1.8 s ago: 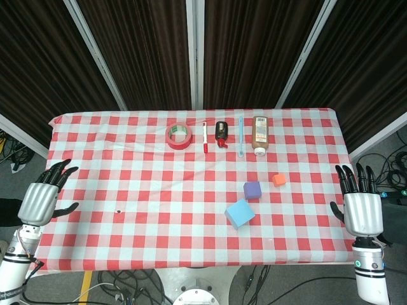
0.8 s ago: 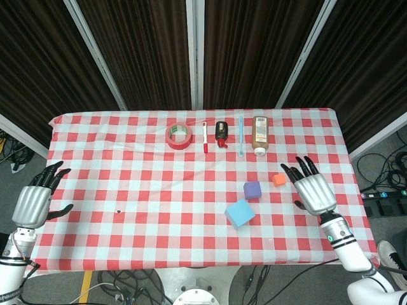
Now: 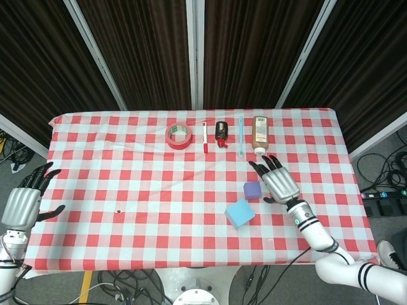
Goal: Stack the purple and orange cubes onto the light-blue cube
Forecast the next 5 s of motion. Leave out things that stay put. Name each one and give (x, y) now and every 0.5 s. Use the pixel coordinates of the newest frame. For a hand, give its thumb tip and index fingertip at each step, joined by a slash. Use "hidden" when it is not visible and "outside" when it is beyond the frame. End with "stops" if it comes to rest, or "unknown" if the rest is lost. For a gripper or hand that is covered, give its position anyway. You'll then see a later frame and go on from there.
purple cube: (252, 190) (252, 190) (251, 189) (259, 177) (255, 195) (250, 212) (245, 213) (242, 211) stops
right robot hand: (264, 199)/(249, 162) (258, 198)/(243, 163) (252, 196)/(239, 164) (260, 184)/(245, 151) (258, 201)/(235, 175) (256, 217)/(227, 195) (251, 218)/(223, 196) (248, 217)/(221, 193) (247, 217)/(221, 192) (248, 218)/(221, 193) (250, 219)/(220, 191)

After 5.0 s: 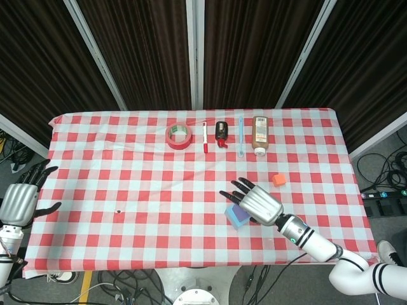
orange cube: (279, 180) (279, 180) (279, 180) (279, 180) (279, 180) (279, 180) (280, 180) (277, 177) (265, 177) (256, 200) (249, 209)
left robot hand: (61, 203)/(58, 167) (65, 202)/(64, 166) (69, 204)/(69, 169) (67, 205)/(67, 169) (67, 204)/(66, 168) stops
right robot hand: (250, 219)/(220, 191) (280, 193)/(257, 158) (293, 169)/(277, 135) (286, 176)/(269, 145) (286, 182)/(270, 155) (282, 186)/(265, 159) (281, 186)/(262, 159) (278, 183)/(259, 154) (268, 183)/(245, 152) (259, 206)/(230, 179) (254, 213)/(222, 189)

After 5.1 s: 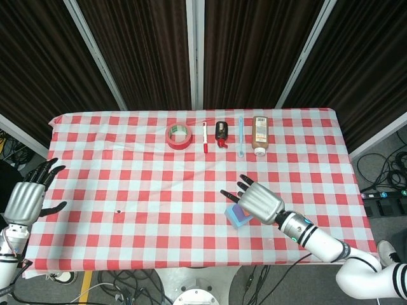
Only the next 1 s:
right robot hand: (253, 214)/(221, 191) (253, 213)/(222, 189) (259, 211)/(226, 181)

